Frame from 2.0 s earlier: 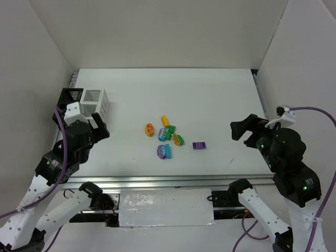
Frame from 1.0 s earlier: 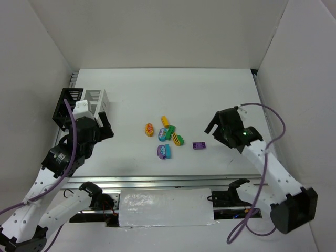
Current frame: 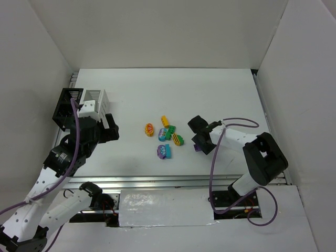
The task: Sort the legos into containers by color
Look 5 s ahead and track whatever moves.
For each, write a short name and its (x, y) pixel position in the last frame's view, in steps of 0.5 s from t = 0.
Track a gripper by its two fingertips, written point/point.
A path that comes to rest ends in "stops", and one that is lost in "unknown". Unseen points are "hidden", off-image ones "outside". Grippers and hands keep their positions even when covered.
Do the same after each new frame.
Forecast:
flat purple brick: (200, 146) (199, 145) (179, 129) hidden hidden hidden (152, 120) (101, 89) (93, 111) (92, 112) hidden
robot's left gripper: (98, 128)/(117, 126) (99, 128)/(119, 127) (139, 132)/(150, 135) (155, 131)/(164, 136) (159, 129)/(166, 133) (163, 130)/(166, 131) (158, 128)/(161, 130) (101, 95)/(105, 93) (90, 112)/(93, 109) (87, 116)/(91, 112) (84, 116)/(95, 104)
robot's right gripper: (198, 143)/(205, 151) (198, 143)/(203, 147) (182, 122)/(188, 126) (169, 122)/(175, 126) (163, 124)/(169, 127) (161, 123)/(168, 126) (162, 121)/(178, 129) (181, 123)/(196, 130) (185, 127)/(201, 132) (179, 129)/(197, 133) (177, 129)/(195, 133)

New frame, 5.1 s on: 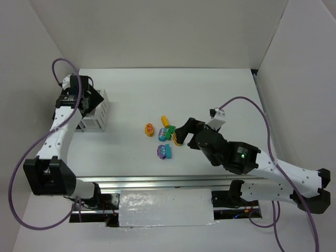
rounded purple flower brick: (161, 152) (161, 152) (161, 152) (161, 153) (163, 151) (165, 147) (171, 149) (173, 150) (174, 148) (175, 152) (175, 155)
long teal brick: (168, 151) (168, 151) (168, 151) (168, 152) (169, 152) (170, 151) (173, 154) (173, 156) (178, 155) (180, 159) (180, 161)
robot's left gripper: (87, 112)/(100, 101) (140, 140)/(157, 137) (156, 146)/(173, 145) (158, 150)/(170, 149) (156, 148)/(169, 147) (163, 140)/(173, 149) (175, 141)/(181, 156) (174, 142)/(180, 160) (158, 121)/(172, 135) (172, 147)/(174, 164) (176, 155)/(176, 163)
robot's right gripper: (176, 130)/(195, 134) (189, 135)/(207, 141) (195, 140)/(212, 145) (194, 142)/(211, 146) (195, 141)/(212, 146) (185, 136)/(202, 138) (172, 147)/(188, 146) (170, 154)/(177, 153) (179, 145)/(184, 142) (179, 157)/(180, 151) (177, 161)/(177, 154)

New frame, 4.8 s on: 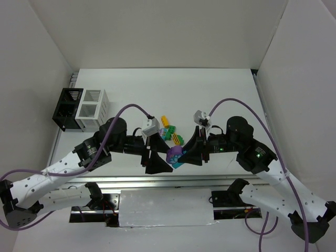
rounded purple flower brick: (174, 154) (175, 155) (176, 155) (159, 128) hidden hidden hidden (90, 115) stops
long teal brick: (180, 160) (181, 161) (181, 160) (180, 156) (180, 148) (179, 144) (178, 145) (177, 146) (171, 145) (167, 143) (164, 133)
robot's left gripper: (173, 153)/(173, 169) (176, 155)/(177, 162) (178, 154)/(178, 161) (162, 127)/(164, 132) (97, 103)/(104, 99) (79, 109)/(84, 104) (83, 110)/(88, 105) (80, 113)/(93, 101) (126, 106)/(137, 108) (162, 140)/(164, 150) (167, 146)/(168, 151)
robot's right gripper: (178, 159)/(178, 153) (178, 163)/(178, 155) (179, 164)/(179, 159) (178, 166)/(178, 160) (177, 147)/(180, 143) (176, 146)/(180, 142) (174, 147)/(178, 143) (174, 148)/(177, 144) (168, 147)/(170, 143) (165, 144)/(165, 140) (165, 145)/(165, 141)

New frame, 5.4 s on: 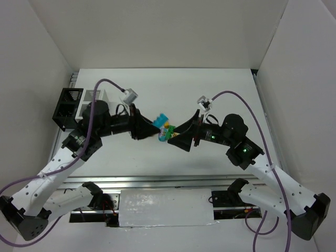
long teal brick: (160, 121) (104, 114) (69, 112) (67, 112) (68, 113) hidden hidden hidden hidden hidden hidden
robot's left gripper: (156, 125)/(160, 129) (74, 116)/(79, 110) (67, 113)/(71, 107) (67, 114)/(70, 108) (64, 118)/(71, 103) (112, 90)/(128, 86) (152, 124)/(169, 126) (158, 129)/(173, 130) (158, 133)/(170, 134) (158, 133)/(172, 134) (158, 135)/(170, 136)
robot's right gripper: (168, 139)/(174, 129) (175, 128)/(187, 125) (171, 131)/(183, 128) (169, 132)/(181, 129) (168, 132)/(180, 130) (180, 123)/(194, 125) (195, 121)/(210, 127) (193, 125)/(208, 130) (191, 126)/(206, 131) stops

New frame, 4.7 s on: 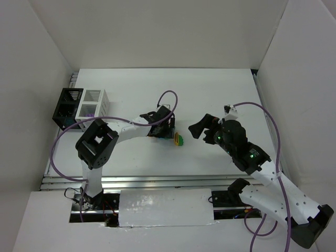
rounded teal patterned brick: (162, 133) (162, 133) hidden (166, 139) (170, 137) (173, 141) (175, 147) (175, 149) (150, 137) (93, 108) (72, 116)
green brick: (167, 135) (167, 135) hidden (172, 143) (173, 143) (176, 148) (178, 154) (178, 155) (178, 152) (179, 144) (180, 141)
robot's left gripper: (157, 135)/(171, 136) (159, 135)/(170, 136) (158, 136)/(170, 140) (167, 138)/(175, 148) (165, 136)/(174, 150) (165, 130)/(174, 143) (173, 150)/(175, 157) (173, 150)/(174, 156) (156, 126)/(159, 130) (82, 101)/(88, 97) (69, 118)/(74, 112)
robot's right gripper: (190, 127)/(205, 131) (189, 127)/(204, 131) (187, 126)/(201, 131) (169, 138)/(179, 139) (165, 144)/(170, 144) (173, 147)/(175, 143) (176, 156)/(175, 150) (177, 158)/(176, 151) (177, 160)/(176, 153) (176, 144)/(178, 140) (176, 141)/(180, 138)

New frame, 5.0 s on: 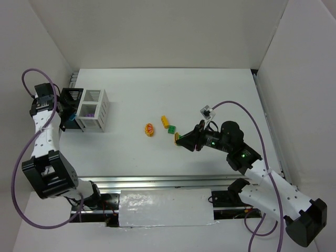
rounded teal patterned brick: (72, 116) (67, 110) stops
robot's left gripper: (69, 118)/(74, 113) (63, 112)/(68, 106) (60, 112)/(68, 103) (61, 108)/(73, 95) (155, 128)/(162, 134) (171, 141)/(172, 152) (174, 142)/(175, 149) stops
robot's right gripper: (176, 141)/(180, 138) (176, 142)/(179, 139) (175, 143)/(178, 140) (174, 144)/(177, 141) (172, 143)/(174, 140) (173, 144)/(173, 140) (172, 144)/(172, 140) (172, 143)/(172, 139) (172, 144)/(172, 139) (172, 144)/(172, 137) (171, 140)/(173, 135)

